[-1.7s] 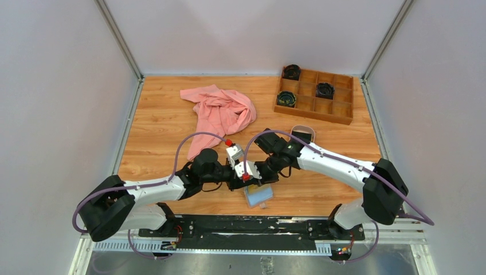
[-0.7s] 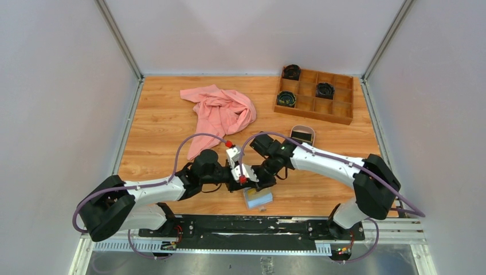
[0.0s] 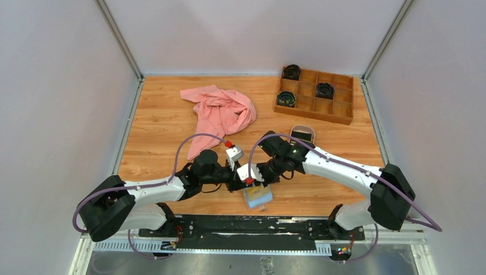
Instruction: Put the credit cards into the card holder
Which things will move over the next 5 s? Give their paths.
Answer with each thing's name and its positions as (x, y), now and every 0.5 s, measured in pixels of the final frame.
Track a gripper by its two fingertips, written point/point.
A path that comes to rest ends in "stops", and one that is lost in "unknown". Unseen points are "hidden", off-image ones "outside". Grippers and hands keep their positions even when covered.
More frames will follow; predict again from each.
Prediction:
pink card holder with clear blue sleeves: (256, 189) (256, 188) (256, 188) (256, 185) (255, 184) (253, 180) (247, 169) (246, 167) (246, 166) (249, 167) (251, 168)
gold credit card: (256, 190) (257, 192) (257, 193) (257, 191) (256, 191) hidden (250, 174) (250, 171) (249, 169) (249, 166) (248, 164)
robot's left gripper: (252, 184)/(252, 184) (253, 183)/(253, 183) (253, 183)/(253, 183) (249, 180)/(249, 180) (248, 180)/(248, 180) (245, 178)/(246, 178) (238, 167)/(238, 167) (238, 165)/(238, 165) (238, 165)/(238, 165) (241, 164)/(241, 164) (244, 166)/(244, 166)
robot's right gripper: (258, 185)/(257, 184) (257, 188)/(257, 187) (257, 190)/(256, 188) (265, 195)/(262, 190) (263, 191)/(259, 184) (263, 192)/(258, 183) (260, 172)/(259, 162) (260, 169)/(260, 162) (258, 169)/(258, 166) (256, 168)/(255, 166) (256, 168)/(254, 165)

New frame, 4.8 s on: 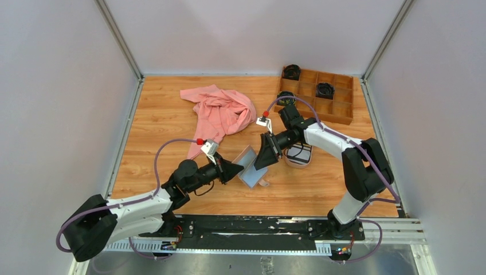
gold credit card: (248, 163) (249, 165) (249, 166) (249, 168) (249, 170) (249, 170) (248, 171) (247, 172) (241, 172) (239, 171) (238, 169)
robot's left gripper: (243, 166)/(243, 166) (245, 167)/(245, 167) (246, 168)/(246, 168) (247, 170)/(247, 170) (245, 172)/(247, 172) (240, 171)/(246, 172) (240, 171)/(247, 172) (244, 171)/(244, 171) (236, 172)/(236, 172) stops
robot's right gripper: (256, 167)/(254, 165) (255, 167)/(255, 165) (255, 168)/(255, 166) (255, 171)/(256, 168) (256, 172)/(258, 170) (255, 175)/(257, 172) (253, 174)/(255, 171) (253, 174)/(255, 171) (261, 161)/(262, 153) (289, 148)/(294, 132) (289, 150)/(294, 134)

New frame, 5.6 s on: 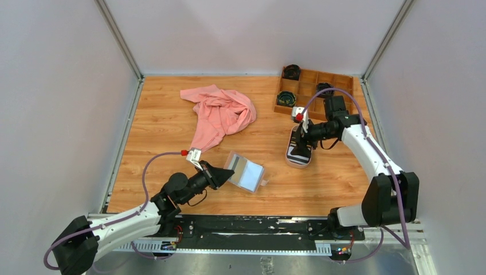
robot's right gripper: (291, 153)/(294, 137) (295, 153)/(299, 140) (298, 153)/(303, 141) (297, 155)/(301, 144) (298, 155)/(301, 145) (298, 153)/(299, 149) (299, 150)/(299, 149) (301, 146)/(301, 145) (300, 148)/(300, 148) (298, 153)/(301, 145) (298, 153)/(300, 148)

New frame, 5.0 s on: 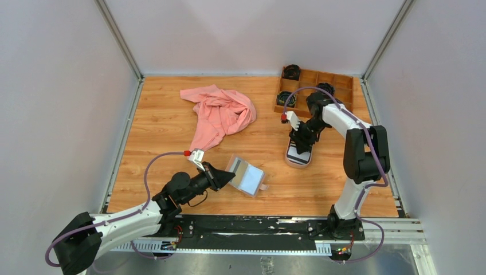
pink card holder with clear blue sleeves: (246, 176) (246, 176) (246, 176) (246, 176) (246, 176) (246, 176) (246, 173) (246, 166) (249, 162) (253, 158) (255, 156)
gold credit card: (238, 172) (238, 172) (238, 172) (238, 172) (238, 172) (238, 172) (238, 169) (239, 163) (242, 159) (246, 155) (248, 153)
silver credit card with black stripe: (299, 154) (299, 154) (299, 151) (301, 148) (302, 144) (299, 143) (288, 148) (277, 160) (271, 163) (266, 161) (264, 158)
robot's left gripper: (234, 173)/(234, 173) (234, 173)/(234, 173) (234, 173)/(234, 173) (234, 173)/(234, 173) (234, 173)/(234, 173) (234, 173)/(234, 173) (234, 170)/(234, 170) (235, 164)/(235, 164) (237, 160)/(237, 160) (243, 157)/(243, 157) (244, 155)/(244, 155)
robot's right gripper: (298, 153)/(300, 147) (299, 149)/(299, 147) (299, 147)/(300, 146) (302, 143)/(302, 143) (304, 139)/(304, 139) (302, 136)/(302, 136) (291, 146)/(291, 146) (284, 153)/(284, 153) (273, 162)/(273, 162) (268, 158)/(268, 158) (268, 153)/(268, 153)

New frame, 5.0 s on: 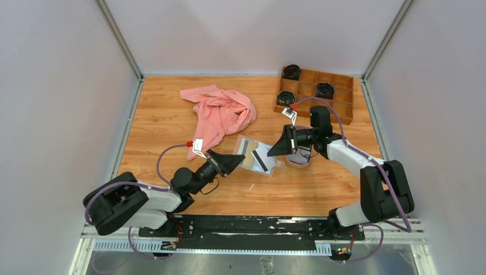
pink card holder with clear blue sleeves: (255, 156) (254, 153) (254, 150) (253, 149) (253, 149) (255, 149) (258, 147) (262, 143) (266, 136) (266, 133) (267, 132)
gold credit card: (248, 153) (248, 150) (246, 147) (245, 146) (246, 147) (249, 147) (251, 146) (255, 141) (257, 135) (257, 132) (257, 131)
silver credit card with black stripe: (264, 158) (266, 153) (266, 153) (267, 152) (266, 152) (266, 152) (266, 150) (267, 142) (267, 135) (268, 132) (269, 130)
robot's left gripper: (244, 155)/(244, 155) (244, 152)/(244, 152) (242, 150)/(242, 150) (240, 149)/(240, 149) (241, 150)/(241, 150) (243, 149)/(243, 149) (247, 148)/(248, 148) (252, 144)/(252, 144) (256, 138)/(256, 138) (257, 135)/(257, 135) (257, 133)/(257, 133)
robot's right gripper: (268, 153)/(268, 153) (270, 148)/(270, 148) (270, 149)/(270, 149) (271, 148)/(271, 148) (271, 147)/(271, 147) (270, 148)/(270, 148) (270, 147)/(270, 147) (271, 137)/(271, 137) (272, 131)/(272, 131) (273, 128)/(273, 128) (274, 126)/(274, 126)

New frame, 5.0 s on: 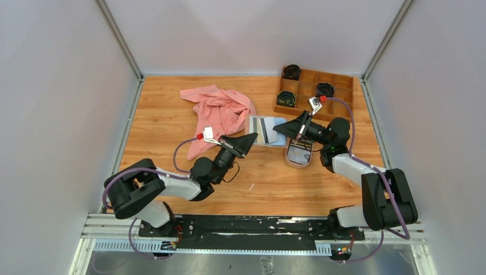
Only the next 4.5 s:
pink card holder with clear blue sleeves: (267, 131) (268, 130) (267, 130) (267, 131) (262, 135) (259, 139) (257, 142) (258, 144) stops
silver credit card with black stripe: (270, 130) (269, 129) (266, 129) (264, 130) (258, 135) (255, 138) (255, 142) (256, 144) stops
robot's left gripper: (256, 133)/(256, 133) (258, 132)/(258, 132) (258, 131)/(258, 131) (257, 131)/(257, 131) (251, 136)/(251, 136) (248, 140)/(248, 140) (248, 143)/(248, 143) (249, 145)/(249, 145) (253, 145)/(253, 145) (253, 145)/(254, 145)
robot's right gripper: (274, 126)/(274, 126) (274, 126)/(274, 126) (271, 128)/(271, 128) (268, 129)/(268, 129) (263, 141)/(264, 140) (264, 142)/(264, 141) (263, 148)/(263, 148) (264, 147)/(264, 147) (263, 149)/(263, 149) (261, 153)/(261, 153)

